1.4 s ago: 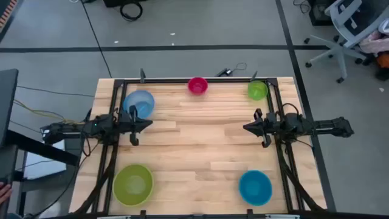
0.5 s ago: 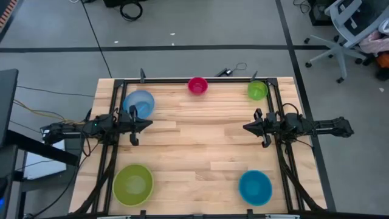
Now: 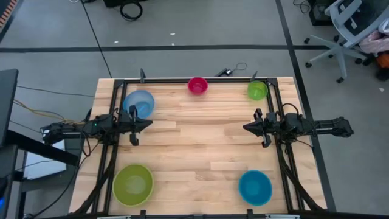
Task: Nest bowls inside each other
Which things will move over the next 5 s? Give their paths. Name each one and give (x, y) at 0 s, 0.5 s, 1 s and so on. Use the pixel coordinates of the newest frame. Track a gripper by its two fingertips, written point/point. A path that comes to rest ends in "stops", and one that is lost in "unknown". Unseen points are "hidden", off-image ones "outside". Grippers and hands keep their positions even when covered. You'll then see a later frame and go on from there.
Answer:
robot's left gripper: (152, 122)/(152, 123) (152, 122)/(152, 123) (152, 121)/(152, 121) (150, 115)/(150, 115) (149, 114)/(149, 114) (153, 111)/(154, 112) (145, 107)/(149, 111) (144, 108)/(148, 113) (135, 115)/(140, 119) (132, 117)/(137, 121) (132, 117)/(137, 120)
robot's right gripper: (243, 127)/(243, 126) (243, 127)/(243, 126) (243, 127)/(243, 126) (245, 110)/(245, 110) (243, 110)/(243, 110) (230, 105)/(230, 105) (204, 101)/(205, 101) (181, 104)/(185, 103) (159, 99)/(163, 99) (153, 102)/(158, 102) (153, 105)/(159, 105)

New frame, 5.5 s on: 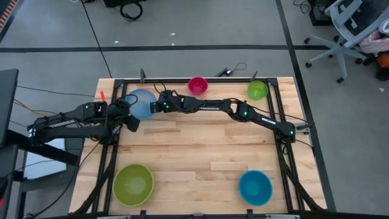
translucent light blue bowl: (141, 104) (145, 113) (145, 113) (149, 112) (155, 114) (151, 117) (147, 120) (137, 140) (132, 177) (132, 183) (133, 183)
robot's left gripper: (132, 117)/(137, 120) (135, 118)/(140, 121) (132, 102)/(136, 104) (137, 104)/(142, 108) (140, 104)/(144, 107) (139, 100)/(143, 105) (137, 105)/(137, 105) (132, 127)/(132, 127) (137, 163)/(137, 163) (134, 166)/(134, 169) (134, 160)/(135, 167)
robot's right gripper: (154, 106)/(157, 106) (157, 109)/(157, 109) (158, 102)/(158, 102) (161, 102)/(161, 101) (167, 101)/(168, 100) (163, 102)/(163, 102) (159, 105)/(160, 104) (170, 83)/(173, 80) (186, 89)/(189, 84) (196, 103)/(199, 99) (206, 129)/(210, 125)

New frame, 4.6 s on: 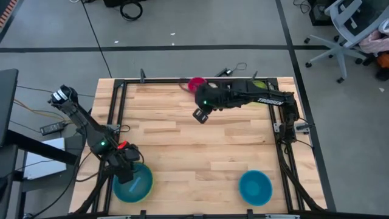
teal bowl: (255, 188) (255, 188) (255, 188) (249, 184) (240, 177) (227, 166) (199, 134) (185, 118) (168, 129) (150, 145) (131, 161)
robot's left gripper: (134, 165)/(134, 170) (134, 158)/(136, 166) (147, 151)/(149, 158) (155, 143)/(157, 150) (157, 140)/(160, 146) (160, 137)/(163, 142) (169, 122)/(172, 128) (171, 115)/(175, 120) (169, 109)/(171, 111) (164, 119)/(164, 119) (129, 149)/(129, 150)
robot's right gripper: (200, 105)/(204, 101) (210, 135)/(213, 132) (256, 173)/(258, 169) (259, 174)/(261, 169) (255, 172)/(256, 170) (234, 157)/(235, 156) (210, 124)/(210, 124) (197, 111)/(198, 110) (192, 110)/(194, 109) (194, 106)/(200, 101) (215, 103)/(220, 98)

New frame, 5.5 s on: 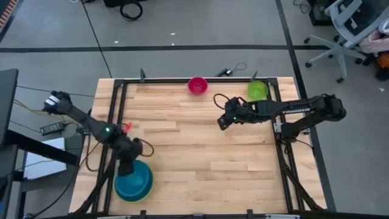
small translucent green bowl: (258, 91) (258, 91) (258, 91) (258, 91) (250, 92) (227, 102) (201, 115) (186, 119) (180, 120) (165, 135) (144, 164)
robot's left gripper: (131, 165)/(131, 166) (128, 166)/(129, 172) (127, 158)/(129, 166) (131, 148)/(135, 156) (132, 140)/(137, 148) (147, 114)/(153, 120) (176, 105)/(181, 110) (175, 109)/(180, 114) (173, 110)/(174, 111) (163, 114)/(163, 114) (141, 156)/(141, 156)
robot's right gripper: (221, 117)/(226, 114) (221, 113)/(226, 110) (225, 95)/(231, 94) (244, 95)/(250, 94) (243, 97)/(243, 96) (216, 114)/(216, 114) (201, 130)/(201, 130) (184, 132)/(184, 132) (183, 134)/(183, 132) (179, 125)/(181, 119) (199, 93)/(203, 90)

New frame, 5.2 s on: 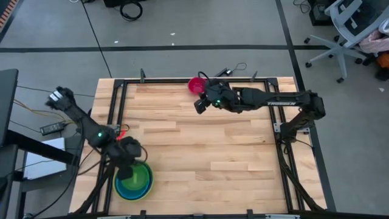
small pink bowl: (198, 86) (196, 88) (194, 91) (193, 93) (176, 109) (171, 113) (167, 114) (139, 156) (133, 175) (133, 182) (133, 182)
robot's left gripper: (137, 164)/(137, 164) (133, 164)/(133, 171) (129, 155)/(131, 165) (131, 145)/(136, 152) (149, 112)/(154, 116) (160, 102)/(166, 110) (162, 106)/(163, 106) (138, 146)/(138, 147) (136, 165)/(135, 168) (131, 168)/(129, 179) (129, 162)/(129, 171)
robot's right gripper: (198, 93)/(202, 90) (196, 93)/(202, 90) (200, 91)/(207, 90) (200, 93)/(200, 93) (183, 103)/(184, 103) (179, 106)/(180, 106) (176, 111)/(178, 109) (185, 107)/(190, 101) (201, 102)/(208, 96) (210, 101)/(217, 95) (218, 94)/(226, 88)

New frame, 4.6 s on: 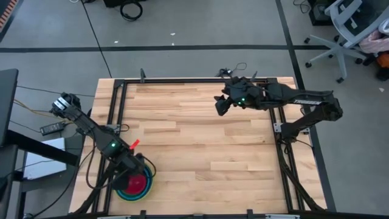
robot's left gripper: (128, 170)/(126, 182) (134, 155)/(135, 165) (167, 113)/(168, 115) (142, 111)/(142, 111) (149, 122)/(149, 122) (142, 121)/(142, 121) (141, 120)/(141, 120) (149, 126)/(149, 126) (150, 128)/(150, 128) stops
robot's right gripper: (213, 99)/(221, 93) (219, 93)/(226, 87) (213, 116)/(213, 115) (240, 125)/(240, 125) (240, 120)/(240, 120) (243, 118)/(243, 118) (242, 123)/(242, 123) (242, 125)/(242, 125) (240, 127)/(240, 127) stops

